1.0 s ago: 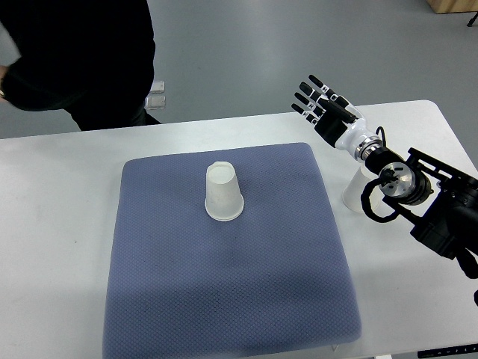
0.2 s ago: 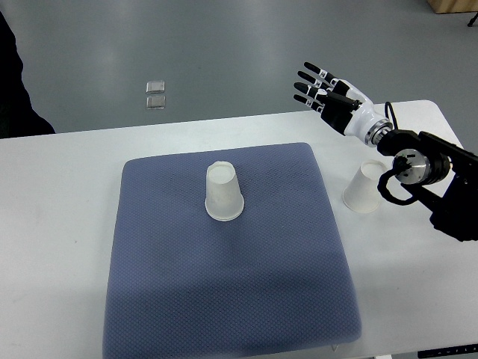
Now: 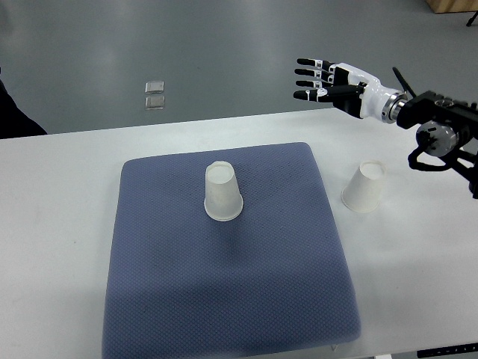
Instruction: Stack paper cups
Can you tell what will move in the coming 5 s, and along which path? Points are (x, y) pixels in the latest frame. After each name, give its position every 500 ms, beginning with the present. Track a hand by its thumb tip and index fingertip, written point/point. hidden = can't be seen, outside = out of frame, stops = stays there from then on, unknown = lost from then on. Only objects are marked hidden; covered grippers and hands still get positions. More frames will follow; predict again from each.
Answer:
white paper cup: (364, 187) (364, 187) (364, 187) (364, 187) (364, 187) (364, 187) (364, 185) (366, 134) (334, 64) (253, 104) (230, 131)
five-fingered robot hand: (311, 95)/(294, 95) (360, 132)/(358, 94) (395, 112)/(385, 64) (396, 142)/(384, 104) (386, 172)/(380, 139) (380, 188)/(377, 157) (379, 185)/(373, 157) (383, 131)/(381, 99) (357, 57)/(357, 17) (269, 98)/(255, 62) (244, 125)/(229, 92)

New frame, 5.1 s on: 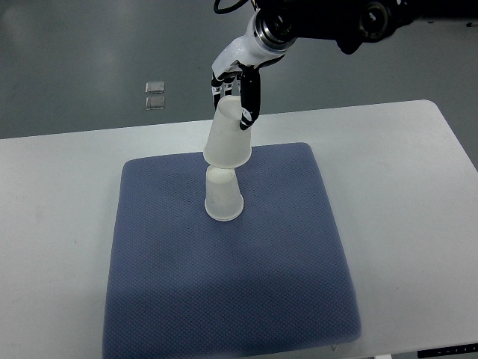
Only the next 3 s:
white paper cup: (229, 134) (218, 144) (219, 150) (221, 155) (222, 160) (223, 176) (224, 188)
five-fingered robot hand: (243, 129)/(229, 96) (233, 139)/(222, 106) (235, 146)/(224, 113) (238, 152)/(227, 119) (235, 149)/(225, 117) (217, 126)/(213, 99) (202, 108)/(204, 85)

